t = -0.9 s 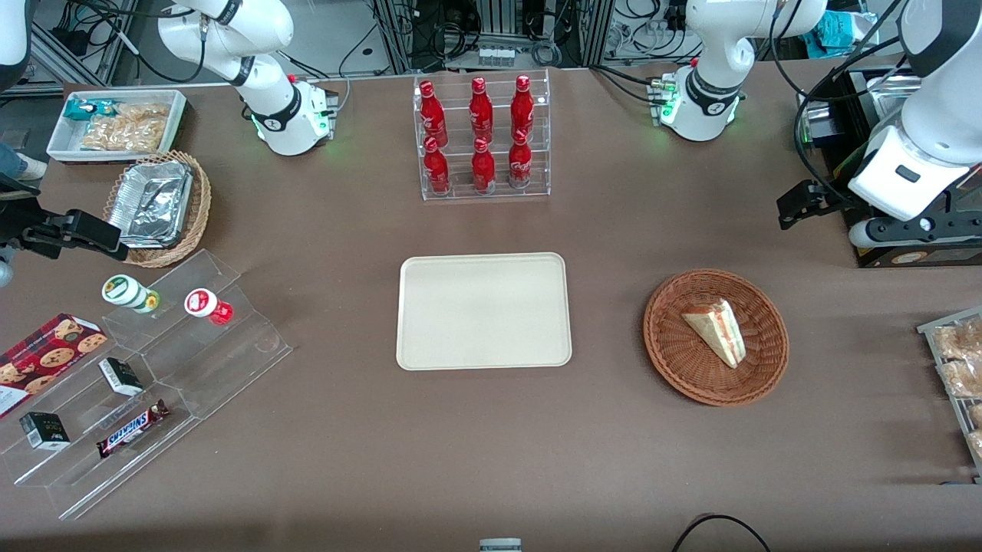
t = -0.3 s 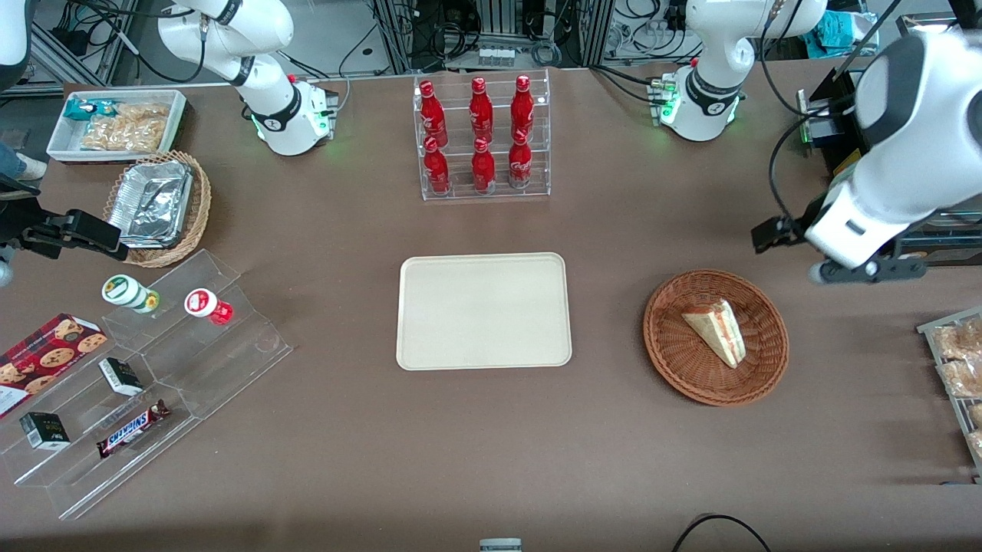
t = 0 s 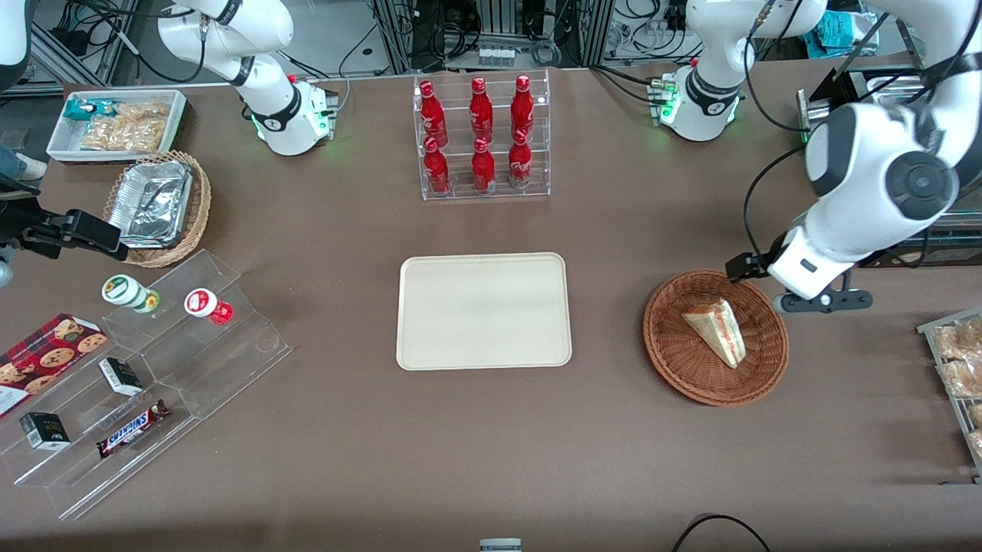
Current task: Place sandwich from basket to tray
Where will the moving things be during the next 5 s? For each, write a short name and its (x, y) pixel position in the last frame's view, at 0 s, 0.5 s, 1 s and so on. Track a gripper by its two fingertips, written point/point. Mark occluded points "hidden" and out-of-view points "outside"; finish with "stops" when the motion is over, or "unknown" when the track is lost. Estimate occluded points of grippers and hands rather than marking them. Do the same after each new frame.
triangular sandwich: (717, 331) (717, 331) (717, 331) (717, 331) (716, 334) (687, 316) (592, 319) (513, 313) (495, 312) stops
gripper: (735, 279)/(785, 276) (718, 303)/(759, 290) (718, 323)/(742, 293) (708, 334)/(727, 302) (709, 325)/(716, 315) (685, 300)/(691, 297) (588, 293)/(595, 292) (506, 290)/(512, 288) (486, 294)/(492, 292) (476, 296)/(497, 291) (491, 284)/(534, 275)

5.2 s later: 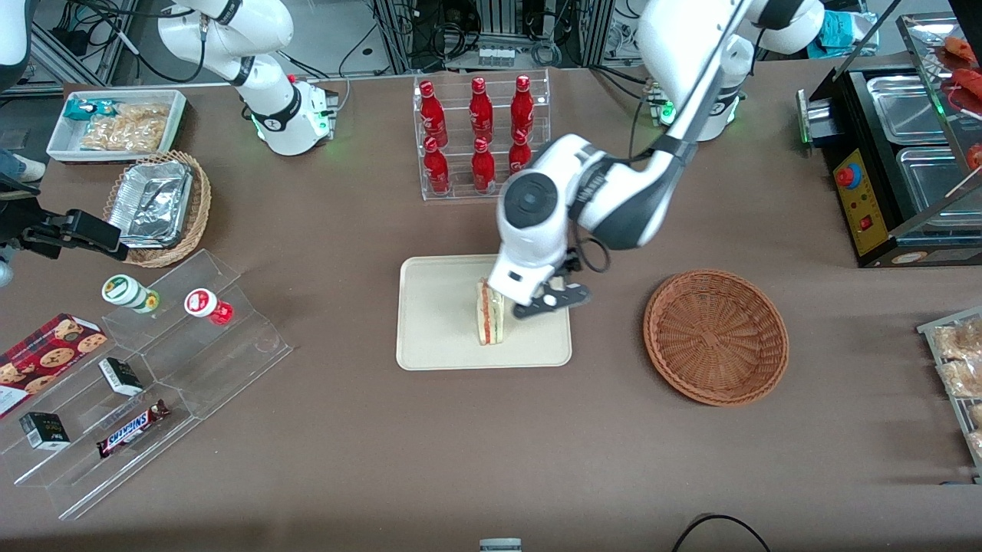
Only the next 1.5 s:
gripper: (518, 291)/(562, 278) (593, 304)/(637, 289) (669, 269)/(718, 258) (730, 238)/(784, 233)

